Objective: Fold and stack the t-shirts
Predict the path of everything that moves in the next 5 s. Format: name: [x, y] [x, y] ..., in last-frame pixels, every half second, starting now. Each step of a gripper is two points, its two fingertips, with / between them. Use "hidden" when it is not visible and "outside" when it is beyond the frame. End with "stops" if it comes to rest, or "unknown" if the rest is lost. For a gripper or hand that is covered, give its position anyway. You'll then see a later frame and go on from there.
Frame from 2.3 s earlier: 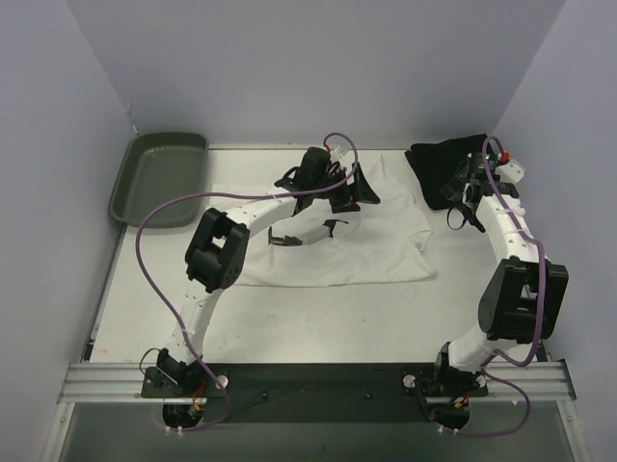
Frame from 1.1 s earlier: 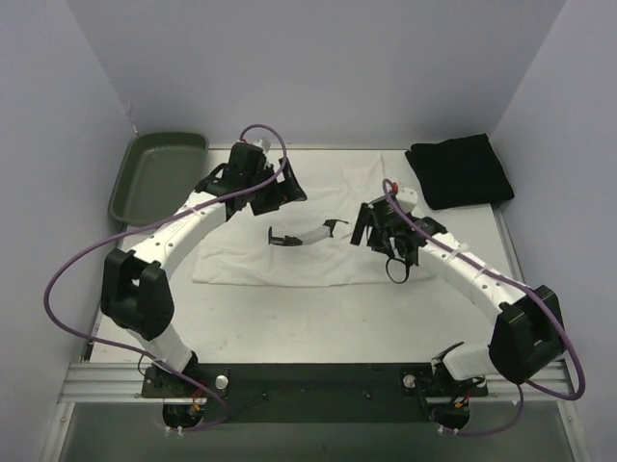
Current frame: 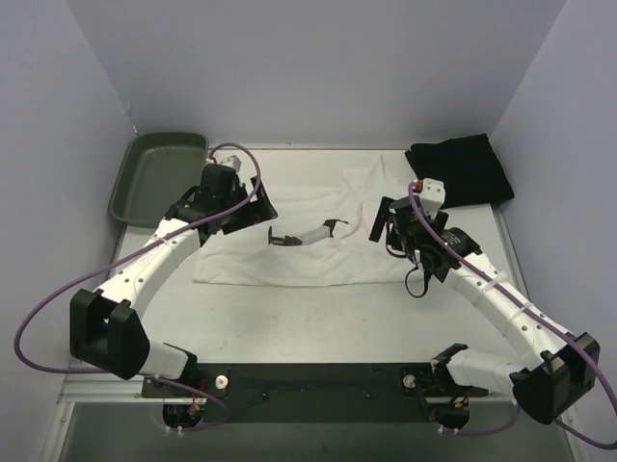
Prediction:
white t-shirt with dark print: [321, 234] [321, 234] [321, 234] [321, 234] [321, 236] [322, 251] [322, 262] [322, 264] [322, 264] [323, 270] [325, 280]
robot's left gripper: [248, 224]/[276, 215] [214, 251]/[244, 242] [216, 266]/[245, 256] [217, 274]/[246, 265] [217, 280]/[245, 269] [217, 297]/[245, 285] [215, 329]/[244, 318] [228, 289]/[259, 278] [222, 276]/[252, 265] [216, 275]/[246, 263] [214, 282]/[244, 271]
robot's right gripper: [378, 229]/[416, 239] [377, 249]/[412, 257] [374, 250]/[407, 260] [372, 260]/[404, 270] [373, 261]/[405, 272] [373, 284]/[406, 298] [387, 317]/[420, 333] [373, 285]/[410, 296] [367, 283]/[401, 292] [366, 297]/[400, 306] [368, 328]/[404, 336]

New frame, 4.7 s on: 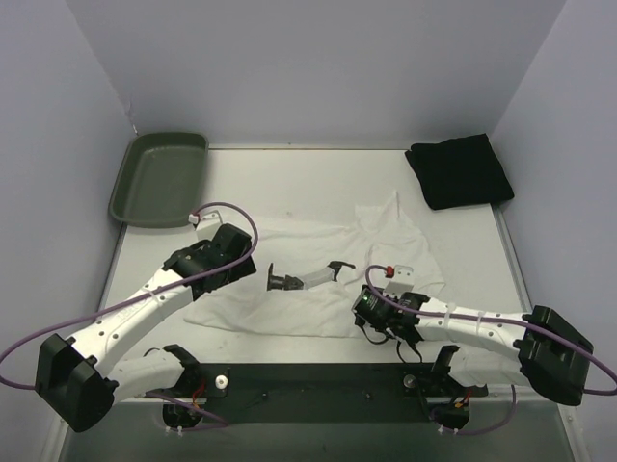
robot's left gripper: [215, 277]/[245, 266] [211, 290]/[241, 280] [205, 295]/[224, 285] [207, 293]/[221, 285] [212, 287]/[212, 287] [205, 283]/[205, 283] [198, 284]/[198, 284] [190, 292]/[209, 279] [203, 252]/[223, 239] [217, 232]/[233, 221] [219, 226]/[232, 217]
robot's right gripper: [365, 316]/[400, 324] [374, 329]/[412, 338] [372, 317]/[409, 326] [376, 319]/[413, 329] [378, 321]/[415, 331] [377, 322]/[414, 332] [377, 322]/[414, 331] [377, 321]/[415, 330] [404, 256]/[438, 275] [399, 212]/[430, 230] [399, 202]/[427, 219]

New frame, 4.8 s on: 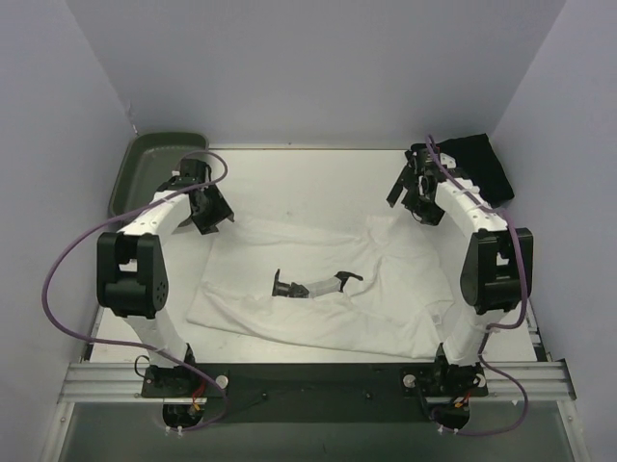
robot's left gripper: [218, 230]/[232, 220] [217, 218]/[229, 210] [221, 221]/[231, 215] [231, 216]/[241, 210] [232, 219]/[233, 218] [229, 219]/[229, 219] [219, 214]/[219, 214] [218, 219]/[218, 219] [217, 222]/[217, 222] [207, 220]/[207, 220] [204, 242]/[204, 242]
robot's right gripper: [394, 206]/[423, 222] [402, 197]/[429, 214] [399, 194]/[424, 211] [398, 196]/[423, 213] [396, 198]/[422, 215] [396, 201]/[421, 217] [399, 198]/[418, 212] [406, 203]/[415, 210] [405, 206]/[406, 207] [416, 189]/[418, 190] [426, 217]/[428, 218]

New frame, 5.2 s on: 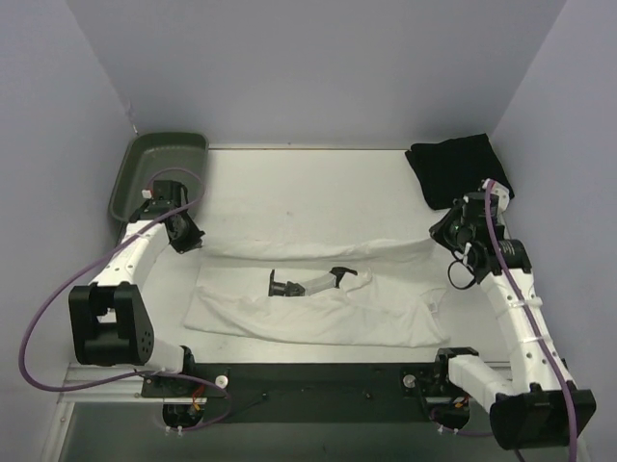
white t-shirt with dark print: [319, 293] [316, 302] stops
robot's left gripper: [199, 245]/[199, 245] [194, 262]/[194, 262] [196, 272]/[196, 272] [181, 280]/[205, 265] [192, 272]/[213, 257] stops
robot's right gripper: [433, 230]/[435, 231] [430, 272]/[432, 274] [432, 305]/[434, 307] [420, 313]/[443, 328] [383, 289]/[396, 293] [363, 281]/[375, 284] [370, 279]/[382, 281] [373, 284]/[387, 287] [376, 286]/[382, 288] [377, 292]/[380, 293] [363, 323]/[366, 322]

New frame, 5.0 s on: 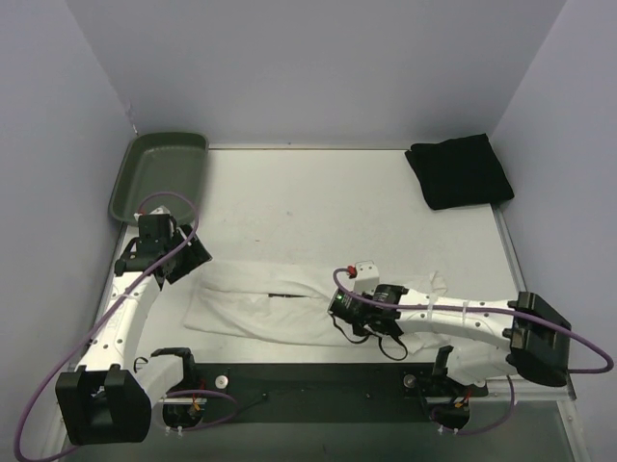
robot's left gripper: [189, 270]/[210, 256] [189, 270]/[210, 256] [191, 270]/[210, 258] [191, 270]/[210, 258] [191, 270]/[209, 258] [189, 270]/[208, 258] [193, 269]/[210, 258] [227, 272]/[241, 267] [232, 281]/[246, 276] [232, 285]/[246, 279] [233, 268]/[246, 261]
robot's right gripper: [362, 324]/[366, 324] [333, 292]/[370, 289] [296, 286]/[328, 281] [281, 292]/[311, 286] [276, 307]/[305, 299] [281, 329]/[310, 316] [281, 281]/[313, 274] [303, 274]/[334, 272] [312, 282]/[343, 281] [315, 285]/[346, 285] [315, 267]/[345, 267]

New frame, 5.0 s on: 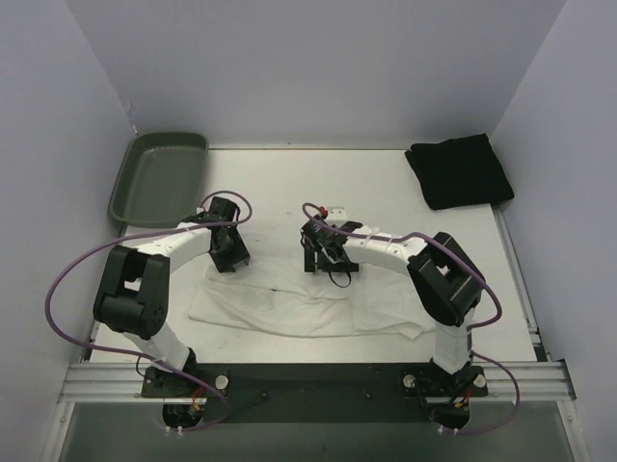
robot's left gripper: [233, 270]/[246, 263] [223, 259]/[236, 251] [209, 248]/[225, 238] [203, 257]/[219, 248] [204, 262]/[220, 253] [205, 265]/[221, 255] [205, 269]/[222, 260] stops
robot's right gripper: [315, 269]/[345, 269] [311, 262]/[341, 261] [280, 273]/[310, 266] [269, 275]/[299, 268] [262, 286]/[291, 278] [262, 308]/[291, 297] [261, 308]/[290, 296] [248, 290]/[278, 280] [249, 300]/[278, 289] [247, 309]/[277, 297] [240, 316]/[270, 302]

